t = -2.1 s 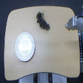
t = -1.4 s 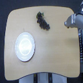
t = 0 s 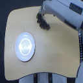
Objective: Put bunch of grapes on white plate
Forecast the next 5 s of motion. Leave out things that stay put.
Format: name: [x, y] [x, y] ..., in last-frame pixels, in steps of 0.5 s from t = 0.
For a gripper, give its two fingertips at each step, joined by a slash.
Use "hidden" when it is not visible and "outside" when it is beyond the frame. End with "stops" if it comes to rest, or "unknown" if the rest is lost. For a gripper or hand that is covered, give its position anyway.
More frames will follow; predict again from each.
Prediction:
bunch of dark grapes: [43, 22] [43, 22] [43, 22] [42, 23] [42, 24] [41, 24] [41, 23] [41, 22] [41, 22] [41, 21] [42, 15]
robot gripper: [43, 15]/[54, 16] [39, 15]/[50, 16] [36, 19]/[46, 20] [35, 21]/[45, 22] [34, 21]/[44, 22] [34, 21]/[43, 22] [35, 20]/[42, 21] [37, 19]/[42, 19] [39, 18]/[41, 19] [39, 17]/[42, 17] [40, 11]/[43, 12]

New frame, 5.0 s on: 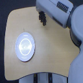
bunch of dark grapes: [42, 15] [39, 15] [33, 24] [27, 36] [27, 42] [27, 46] [28, 47] [28, 47] [27, 47] [27, 47] [27, 46]
robot gripper: [40, 11]/[43, 12] [37, 11]/[40, 12] [32, 20]/[34, 21] [26, 33]/[28, 33] [25, 39]/[27, 39] [25, 43]/[28, 43] [26, 43]/[29, 43] [26, 43]/[29, 43] [25, 44]/[29, 43] [24, 43]/[30, 43] [22, 42]/[32, 42]

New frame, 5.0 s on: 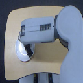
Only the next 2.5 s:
robot gripper: [22, 42]/[32, 42] [19, 36]/[31, 36] [20, 25]/[32, 27] [27, 19]/[38, 20] [42, 15]/[53, 16] [56, 16]/[68, 17]

